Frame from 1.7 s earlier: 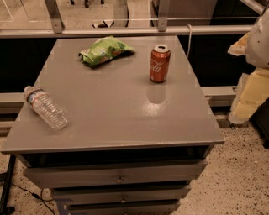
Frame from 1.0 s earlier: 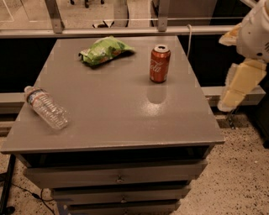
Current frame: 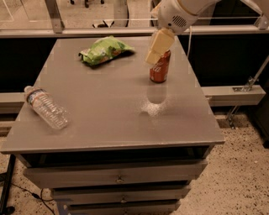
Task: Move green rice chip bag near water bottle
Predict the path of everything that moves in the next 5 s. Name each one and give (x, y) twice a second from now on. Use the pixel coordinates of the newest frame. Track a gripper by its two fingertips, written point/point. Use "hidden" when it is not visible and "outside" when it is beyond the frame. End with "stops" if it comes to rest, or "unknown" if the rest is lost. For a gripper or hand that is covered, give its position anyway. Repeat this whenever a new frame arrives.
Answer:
green rice chip bag: (105, 51) (105, 51) (105, 51) (105, 51) (105, 51) (105, 51) (105, 51) (105, 51) (104, 52) (103, 52) (99, 49)
robot gripper: (148, 65)/(152, 13) (138, 60)/(147, 10) (128, 56)/(142, 8) (114, 57)/(127, 12) (100, 57)/(111, 15) (91, 60)/(100, 21) (90, 67)/(98, 29) (89, 72)/(96, 37) (89, 69)/(95, 41) (89, 66)/(93, 46) (87, 59)/(90, 43)

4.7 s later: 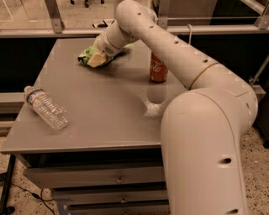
green rice chip bag: (102, 52) (98, 48) (94, 43) (89, 41) (78, 48) (72, 61) (75, 71) (74, 75) (73, 78) (69, 80) (69, 81)
robot gripper: (89, 65)/(93, 47) (85, 57)/(88, 41) (82, 49)/(83, 35) (78, 46)/(78, 33) (72, 55)/(67, 39) (69, 68)/(59, 52) (72, 79)/(60, 64) (74, 83)/(59, 68) (74, 86)/(58, 71) (73, 90)/(55, 70) (79, 98)/(55, 61)

